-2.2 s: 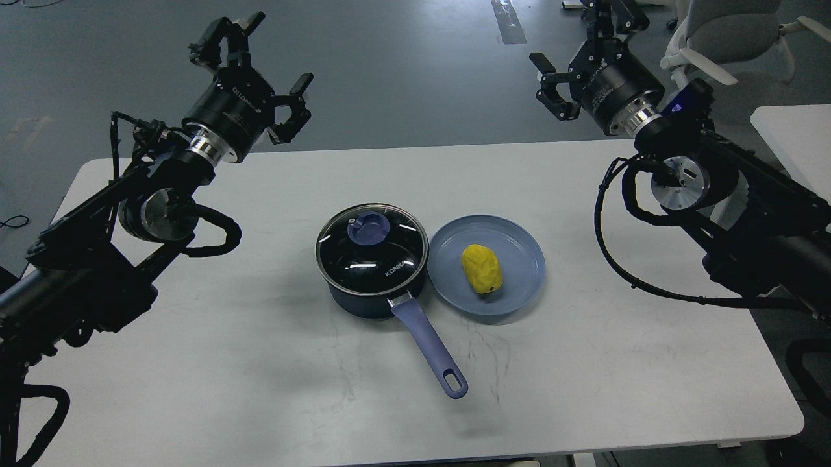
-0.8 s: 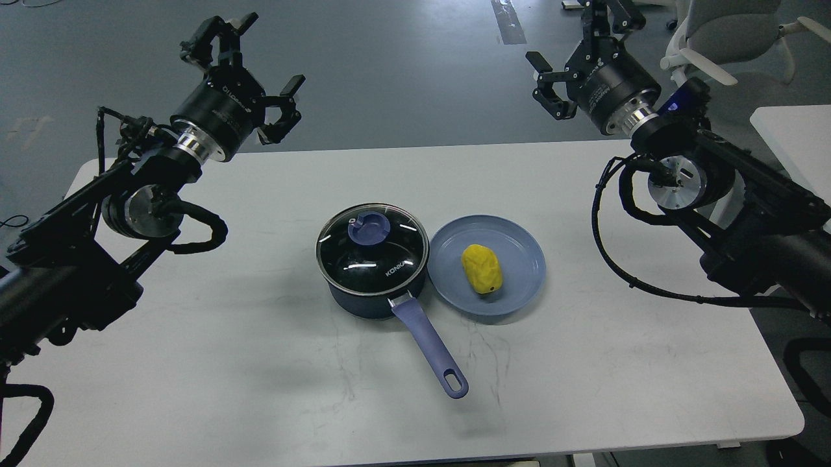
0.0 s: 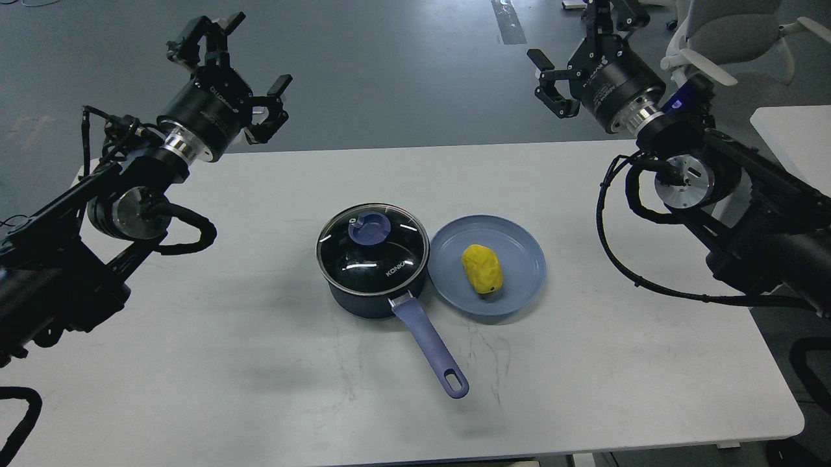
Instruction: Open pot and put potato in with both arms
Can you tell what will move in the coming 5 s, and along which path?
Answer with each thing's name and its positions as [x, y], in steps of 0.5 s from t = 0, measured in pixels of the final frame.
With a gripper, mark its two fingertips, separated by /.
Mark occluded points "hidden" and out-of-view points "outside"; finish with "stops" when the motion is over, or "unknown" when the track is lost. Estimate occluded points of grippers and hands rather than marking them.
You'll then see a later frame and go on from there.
glass lid with blue knob: [373, 248] [373, 248] [373, 248] [373, 248] [373, 248] [373, 248] [373, 248] [371, 246] [358, 236] [323, 225] [250, 254]
robot's left gripper: [231, 12]/[275, 68] [299, 1]/[288, 33] [422, 152]/[387, 112] [420, 210]/[391, 163] [409, 234]/[381, 190] [401, 237]/[373, 195] [396, 247]/[368, 206] [392, 245]/[376, 221] [374, 233]/[357, 210] [319, 200]/[299, 176] [268, 251]/[248, 231]
robot's right gripper: outside/[535, 48] [597, 8]/[559, 67] [627, 33]/[589, 87] [634, 36]/[597, 90] [632, 39]/[595, 93] stops

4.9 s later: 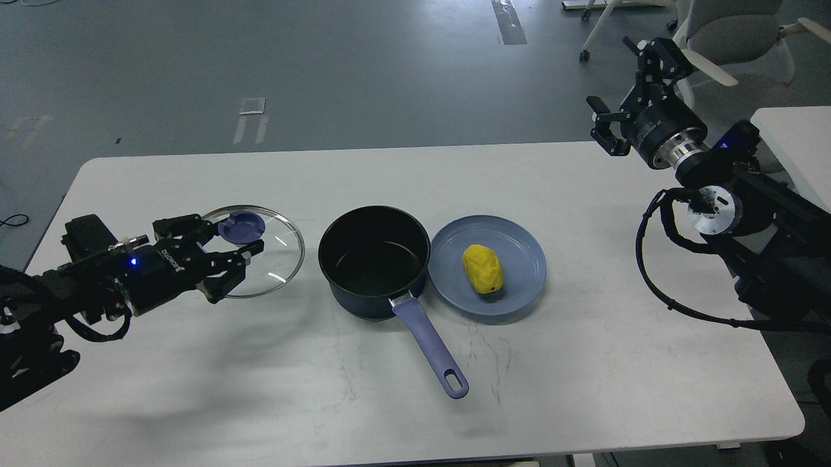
glass lid with blue knob: [249, 250] [254, 273] [247, 292] stops
yellow potato: [482, 269] [482, 269] [482, 269] [482, 269] [482, 269] [482, 269] [482, 269] [482, 268] [483, 267] [479, 252] [448, 180]
robot's left gripper: [264, 243]/[244, 221] [266, 261]/[244, 244] [264, 288]/[228, 261] [254, 259]/[215, 241] [201, 80]/[187, 111] [251, 20]/[277, 82] [254, 50]/[278, 109] [244, 50]/[271, 108] [231, 45]/[258, 103] stops
robot's right gripper: [628, 41]/[593, 95] [639, 39]/[603, 94] [638, 39]/[602, 94] [639, 41]/[603, 95] [619, 38]/[586, 94] [533, 111]/[549, 145] [491, 228]/[526, 224] [488, 268]/[524, 256] [468, 269]/[499, 256] [479, 265]/[486, 262] [434, 183]/[441, 179]

